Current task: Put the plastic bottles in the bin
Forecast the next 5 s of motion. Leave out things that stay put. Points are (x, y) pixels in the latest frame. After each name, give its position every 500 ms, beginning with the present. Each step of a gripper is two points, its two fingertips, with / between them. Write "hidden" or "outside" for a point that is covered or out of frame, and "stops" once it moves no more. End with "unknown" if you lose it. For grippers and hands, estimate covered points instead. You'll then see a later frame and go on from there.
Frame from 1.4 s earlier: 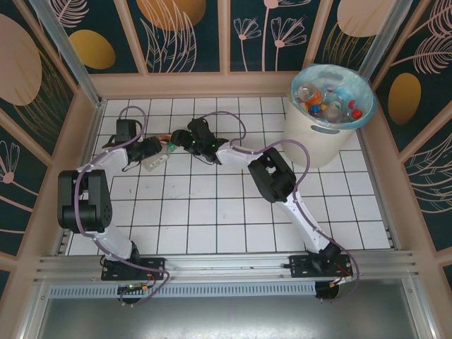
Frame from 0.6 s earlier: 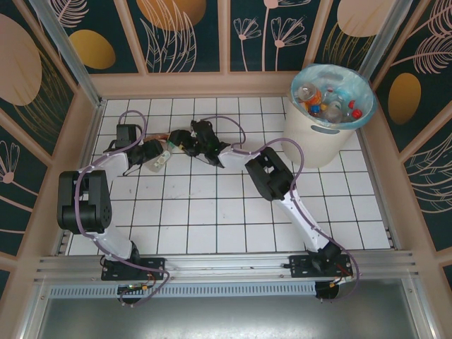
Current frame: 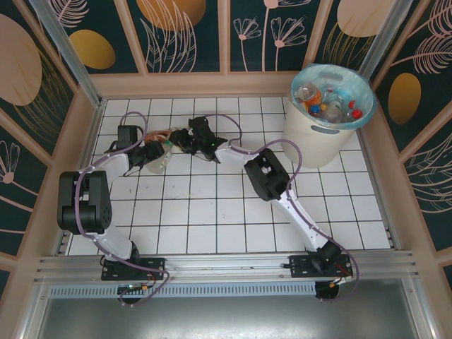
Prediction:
clear plastic bottle with green neck band: (159, 157) (171, 155) (183, 153) (196, 150) (237, 99) (318, 71) (333, 84) (343, 92) stops
brown-labelled plastic bottle: (157, 137) (163, 142) (169, 148) (174, 153) (182, 156) hidden hidden hidden hidden hidden (179, 155)
robot's left gripper: (149, 155)/(160, 150) (143, 146)/(155, 140) (143, 147)/(156, 142) (154, 142)/(167, 137) (187, 118)/(201, 118) (226, 130)/(240, 134) (228, 136)/(242, 140) (227, 137)/(241, 141) (213, 125)/(230, 129) (207, 124)/(225, 127) (178, 119)/(198, 119)
robot's right gripper: (170, 139)/(175, 143) (187, 145)/(191, 148) (199, 140)/(202, 142) (207, 129)/(211, 130) (249, 76)/(254, 78) (340, 48)/(347, 51) (377, 73)/(389, 79) (344, 88)/(360, 96) (350, 69)/(363, 76) (346, 69)/(360, 75) (289, 85)/(302, 88)

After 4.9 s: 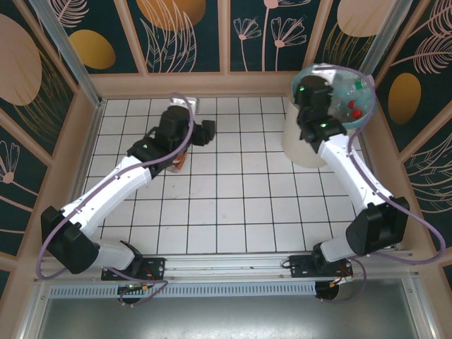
brown-labelled plastic bottle: (179, 155) (179, 155) (178, 154) (178, 152) (187, 136) (200, 121) (226, 101) hidden hidden (330, 107) (324, 102)
robot's left gripper: (191, 121)/(211, 123) (168, 139)/(188, 139) (168, 155)/(185, 156) (170, 151)/(183, 152) (180, 122)/(192, 129) (189, 130)/(199, 140) (183, 125)/(200, 140) (183, 131)/(200, 145) (183, 134)/(200, 147) stops
robot's right gripper: (310, 82)/(323, 86) (238, 107)/(253, 108) (248, 115)/(264, 116) (244, 118)/(259, 119) (203, 119)/(216, 115) (195, 119)/(202, 115) (210, 109)/(215, 107) (331, 50)/(342, 52) (343, 86)/(352, 87) (343, 67)/(366, 72) (334, 99)/(345, 102)

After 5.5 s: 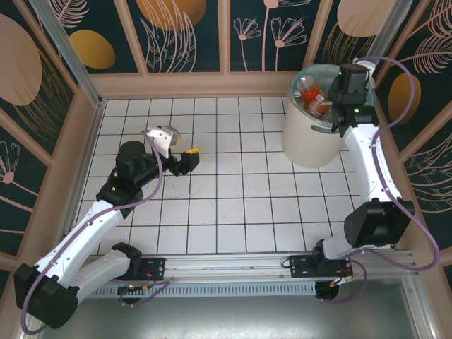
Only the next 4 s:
robot's left gripper: (181, 136)/(199, 148) (182, 137)/(200, 148) (182, 138)/(200, 149) (166, 135)/(188, 139) (119, 156)/(143, 148) (116, 164)/(139, 158) (118, 158)/(143, 153) (120, 154)/(145, 150) (122, 154)/(146, 151)
robot's right gripper: (342, 85)/(356, 90) (363, 85)/(374, 94) (353, 86)/(362, 94) (338, 81)/(350, 90) (324, 138)/(341, 143) (307, 170)/(323, 171) (309, 161)/(325, 163) (310, 151)/(334, 157) (310, 151)/(334, 157)

